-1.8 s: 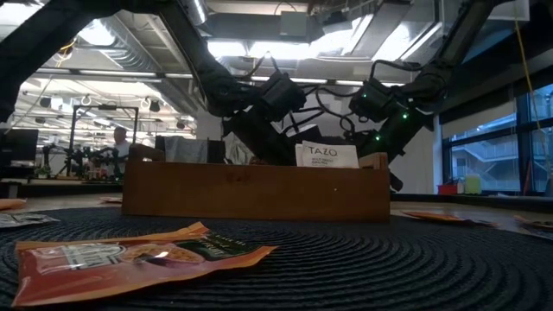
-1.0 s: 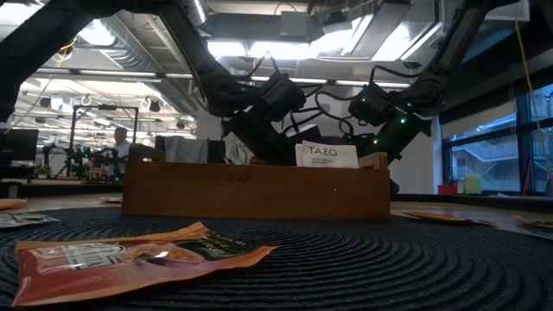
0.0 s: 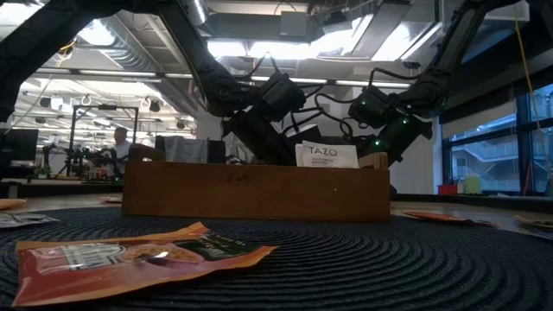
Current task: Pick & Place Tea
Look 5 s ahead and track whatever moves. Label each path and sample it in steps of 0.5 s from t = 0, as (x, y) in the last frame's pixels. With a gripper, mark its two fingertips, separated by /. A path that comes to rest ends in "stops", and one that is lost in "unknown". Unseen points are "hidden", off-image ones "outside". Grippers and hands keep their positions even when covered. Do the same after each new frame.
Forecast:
purple tea packet: hidden hidden (298, 131) (290, 140) (276, 155) (264, 168) stops
robot's left gripper: (317, 204)/(321, 208) (315, 170)/(319, 174) (276, 119)/(279, 116) (238, 116)/(242, 114) (238, 116)/(242, 114) (238, 116)/(242, 114) (244, 117)/(246, 115) (271, 167)/(272, 168) (274, 194)/(275, 196) (281, 206)/(282, 209) (282, 211)/(283, 214)
robot's right gripper: (335, 204)/(336, 204) (334, 182)/(334, 182) (322, 149)/(322, 149) (289, 56)/(289, 56) (279, 108)/(279, 108) (277, 137)/(277, 138) (286, 112)/(288, 114) (312, 147)/(316, 150) (302, 186)/(314, 192) (298, 195)/(311, 206) (302, 199)/(309, 206)

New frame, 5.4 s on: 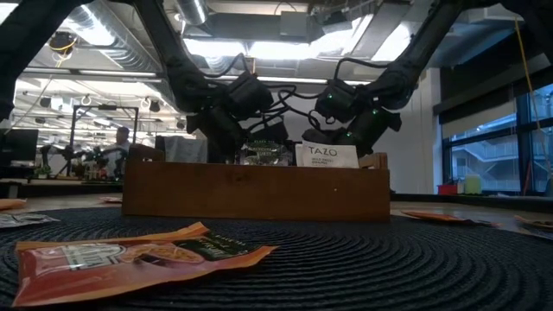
orange tea packet: hidden hidden (273, 111) (255, 96) (287, 43) (314, 5) hidden hidden hidden hidden hidden
robot's left gripper: (282, 211)/(283, 214) (264, 174)/(265, 176) (236, 125)/(238, 124) (232, 122)/(235, 121) (254, 75)/(255, 71) (250, 21)/(249, 14) outside outside outside outside (241, 63)/(241, 63)
robot's right gripper: (306, 203)/(307, 204) (308, 184)/(308, 184) (279, 100)/(279, 100) (257, 82)/(257, 81) (313, 48)/(314, 48) outside outside outside outside outside/(257, 0) (278, 53)/(293, 48)

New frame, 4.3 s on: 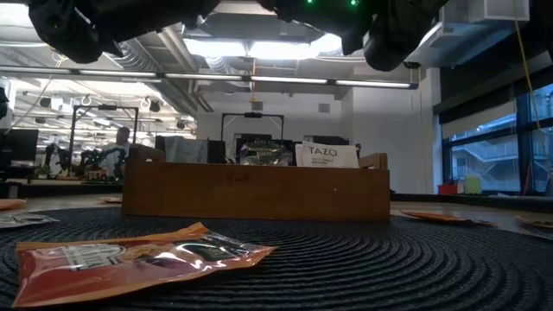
orange tea packet: hidden hidden (216, 112) (205, 141) (198, 163) (197, 173) (196, 181) stops
robot's left gripper: outside (246, 17)/(246, 17) (218, 78)/(218, 78) (183, 143)/(183, 143) (185, 157)/(184, 156) (187, 155)/(186, 152) (213, 121)/(212, 115) (249, 118)/(250, 114) (276, 150)/(278, 148) (280, 193)/(283, 193) (275, 205)/(277, 206)
robot's right gripper: outside (262, 29)/(280, 28) (290, 67)/(301, 62) (300, 73)/(311, 67) (300, 74)/(311, 67) (301, 76)/(312, 69) (307, 77)/(319, 71) (271, 91)/(282, 90) (278, 122)/(283, 129) (304, 126)/(310, 130) (308, 131)/(314, 136)

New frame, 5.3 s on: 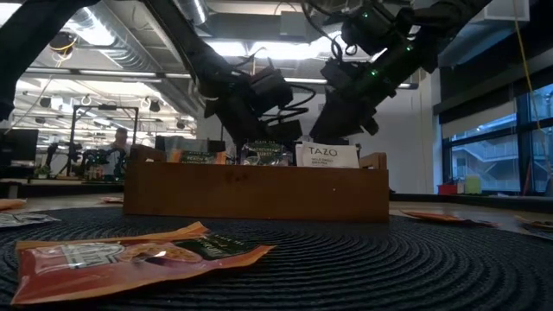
white Tazo tea packet: hidden hidden hidden hidden hidden hidden hidden (320, 156) (322, 163) (324, 169) (327, 166)
wooden tea box: (257, 187) (257, 187) (257, 187) (257, 187) (257, 187) (257, 187) (257, 187) (255, 187) (251, 187) (247, 187) (245, 187)
robot's left gripper: (290, 204)/(292, 205) (298, 202)/(299, 203) (312, 205)/(313, 207) (317, 204)/(318, 205) (317, 202)/(320, 203) (319, 201)/(321, 202) (315, 147)/(317, 147) (268, 108)/(269, 105) (252, 125)/(253, 123) stops
robot's right gripper: (312, 137)/(320, 144) (338, 172)/(347, 180) (344, 202)/(356, 210) (339, 204)/(350, 213) (340, 204)/(351, 214) (343, 208)/(344, 209) (335, 177)/(335, 178) (327, 110)/(327, 110) (337, 64)/(337, 64) (349, 133)/(349, 133) (345, 129)/(345, 130)

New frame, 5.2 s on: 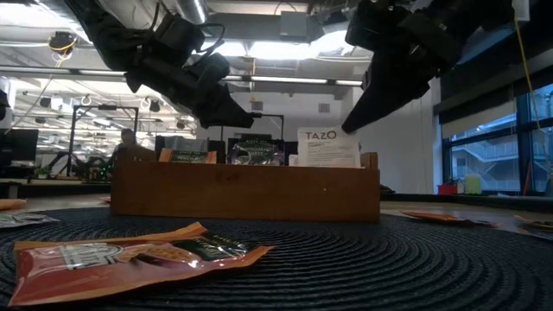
white Tazo tea packet: (329, 162) (321, 171) (321, 173) (321, 174) stops
robot's left gripper: (252, 125)/(253, 122) (252, 125)/(253, 122) (250, 128)/(251, 126) (233, 151)/(232, 149) (231, 180)/(229, 179) (236, 207)/(234, 207) (252, 202)/(252, 203) (273, 206)/(273, 208) stops
robot's right gripper: (344, 129)/(344, 129) (338, 139)/(337, 139) (343, 118)/(340, 124) (321, 120)/(322, 128) (310, 115)/(311, 124) (300, 151)/(305, 159) (298, 183)/(305, 191) (294, 184)/(303, 192) stops

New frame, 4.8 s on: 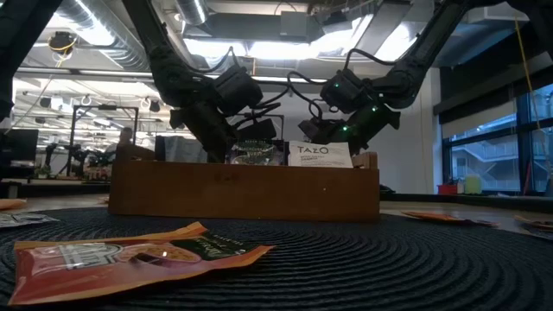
white Tazo tea packet: hidden hidden hidden hidden (301, 117) (315, 106) (333, 136) (329, 147) (329, 163) (328, 169) (329, 170)
robot's left gripper: (272, 208)/(272, 209) (272, 208)/(272, 210) (272, 208)/(272, 210) (255, 166)/(254, 166) (236, 113)/(235, 111) stops
robot's right gripper: (294, 180)/(303, 187) (286, 193)/(295, 202) (288, 194)/(290, 197) (285, 168)/(285, 168) (298, 117)/(299, 117) (337, 87)/(337, 87) (354, 116)/(354, 116) (341, 126)/(341, 127) (345, 140)/(345, 140) (345, 152)/(345, 153) (342, 116)/(343, 122)

